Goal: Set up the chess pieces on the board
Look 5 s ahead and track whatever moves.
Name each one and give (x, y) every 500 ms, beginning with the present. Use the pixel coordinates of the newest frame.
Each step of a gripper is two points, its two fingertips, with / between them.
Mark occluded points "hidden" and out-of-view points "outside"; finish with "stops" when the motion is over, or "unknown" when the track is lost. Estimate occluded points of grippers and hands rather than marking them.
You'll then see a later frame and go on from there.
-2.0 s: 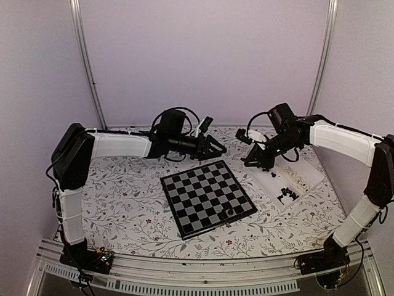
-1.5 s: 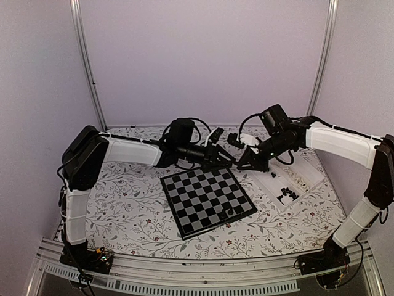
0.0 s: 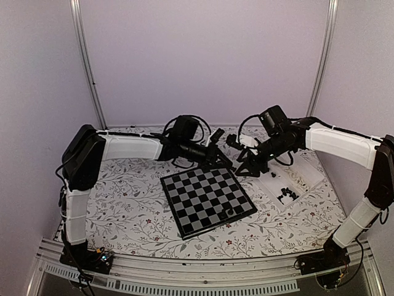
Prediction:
black chess piece: (233, 168) hidden hidden (198, 221) (197, 222) stops
robot's left gripper: (230, 165)/(231, 165) (204, 170)/(204, 171) (199, 205)/(200, 205) (200, 216)/(200, 216) (198, 222)/(199, 223) (195, 217)/(200, 225) (211, 154)/(221, 163) (206, 158)/(215, 164) (208, 154)/(217, 160) stops
robot's right gripper: (237, 173)/(240, 160) (269, 166)/(276, 157) (269, 166)/(275, 158) (269, 166)/(275, 158) (268, 168)/(275, 160) (268, 169)/(275, 161) (273, 165)/(279, 159) (268, 169)/(273, 164) (269, 168)/(271, 160) (267, 173)/(267, 165) (267, 177)/(267, 170)

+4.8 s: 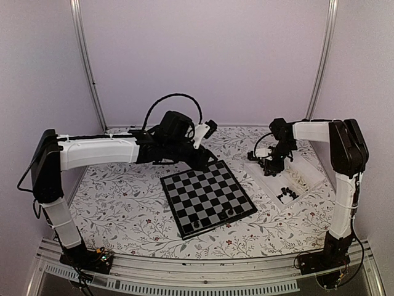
black chess pawn: (262, 166) (261, 167) (260, 168) (259, 167) (260, 167) (260, 167) (257, 168) (250, 160) (239, 164) (233, 170) (222, 176)
black chess piece: hidden hidden (259, 175) (262, 172) (263, 171) (263, 171) (261, 170) (253, 162) (242, 166) (236, 172) (236, 173)
robot's left gripper: (207, 154)/(216, 161) (207, 154)/(216, 161) (207, 156)/(216, 163) (208, 158)/(217, 165) (208, 158)/(217, 165) (209, 159)/(217, 166) (209, 160)/(218, 167) (215, 160)/(222, 165) (230, 163)/(237, 165) (232, 167)/(235, 167) (222, 168)/(222, 168)
robot's right gripper: (266, 175)/(266, 167) (267, 178)/(268, 171) (264, 178)/(265, 172) (260, 173)/(262, 168) (263, 168)/(265, 162) (264, 173)/(265, 168) (265, 173)/(265, 171) (265, 160)/(265, 159) (239, 172)/(239, 171) (237, 174)/(237, 172) (239, 178)/(239, 177)

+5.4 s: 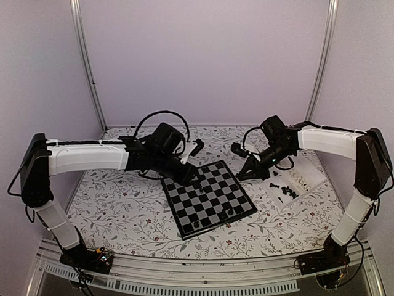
black chess pawn: (202, 189) (208, 185) (216, 185) (215, 191) stops
black chess piece: (237, 176) (236, 177) (233, 176) (232, 177) (232, 171) (234, 154) (235, 138) (238, 139) (239, 139) (238, 147) (239, 181)
robot's left gripper: (195, 177)/(201, 180) (196, 174)/(203, 180) (221, 168)/(227, 169) (227, 176)/(231, 176) (229, 176)/(230, 176) (228, 151)/(229, 151) (232, 138)/(233, 138) (235, 139)/(236, 139) (237, 140)/(238, 140) (219, 136)/(226, 136) (185, 127)/(193, 127)
robot's right gripper: (239, 179)/(239, 177) (240, 181)/(240, 180) (232, 180)/(232, 178) (231, 181)/(231, 180) (232, 182)/(232, 177) (250, 141)/(249, 138) (243, 140)/(241, 142) (242, 140)/(240, 142) (241, 140)/(240, 141) (241, 138)/(242, 138) (241, 180)/(241, 179)

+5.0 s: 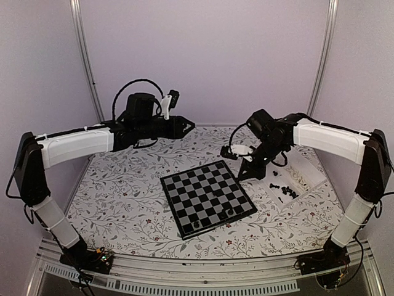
black chess pawn: (214, 193) (214, 193) (214, 193) (214, 193) (214, 193) (214, 193) (214, 193) (214, 193) (214, 193) (214, 193) (214, 181)
black chess piece: (238, 179) (245, 200) (245, 205) stops
robot's left gripper: (186, 125)/(194, 126) (182, 127)/(190, 127) (182, 127)/(190, 127) (182, 127)/(190, 128) (182, 128)/(190, 129) (178, 147)/(186, 147) (173, 149)/(181, 149) (173, 149)/(181, 149) (173, 149)/(181, 149) (172, 152)/(181, 152) (177, 154)/(185, 154)
robot's right gripper: (240, 178)/(241, 176) (247, 201)/(247, 199) (246, 206)/(246, 205) (246, 206)/(246, 203) (245, 207)/(245, 198) (234, 183)/(237, 174) (211, 191)/(214, 182) (213, 197)/(217, 189) (214, 196)/(217, 191) (215, 194)/(217, 191) (222, 192)/(224, 189)

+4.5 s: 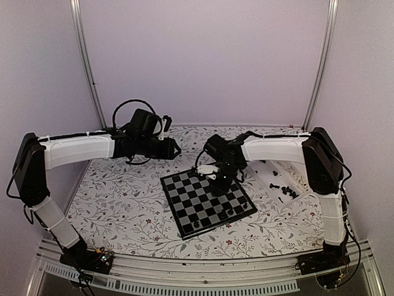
black chess pawn: (214, 193) (214, 180) (213, 169) (211, 168) (211, 168) (209, 169) (197, 178) (189, 205) hidden hidden hidden
robot's left gripper: (172, 152)/(181, 152) (178, 154)/(186, 154) (197, 164)/(202, 162) (208, 169)/(211, 165) (212, 170)/(213, 168) (211, 169)/(211, 169) (194, 176)/(195, 177) (184, 210)/(185, 210) (186, 219)/(186, 220) (188, 224)/(189, 225) (190, 225)/(190, 226)
robot's right gripper: (216, 194)/(217, 191) (223, 191)/(224, 188) (215, 172)/(216, 169) (214, 172)/(214, 169) (214, 172)/(214, 170) (214, 171)/(216, 161) (248, 154)/(253, 146) (253, 160)/(258, 151) stops

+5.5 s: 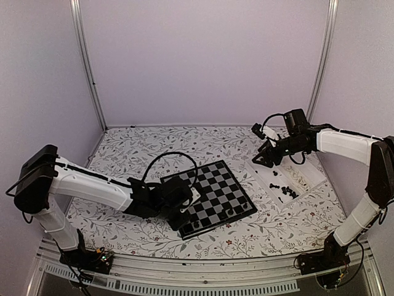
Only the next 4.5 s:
robot's left gripper: (187, 215)/(187, 216) (185, 214)/(186, 215) (185, 216)/(186, 216) (182, 215)/(186, 220) (185, 177)/(193, 186) (189, 130)/(198, 135) (184, 136)/(193, 141) stops
robot's right gripper: (253, 161)/(259, 151) (253, 161)/(259, 152) (253, 162)/(259, 152) (253, 162)/(259, 152) (257, 151)/(268, 137) (260, 178)/(263, 166) (251, 209)/(250, 194) (245, 207)/(245, 194) (242, 204)/(242, 191) (240, 204)/(242, 191)

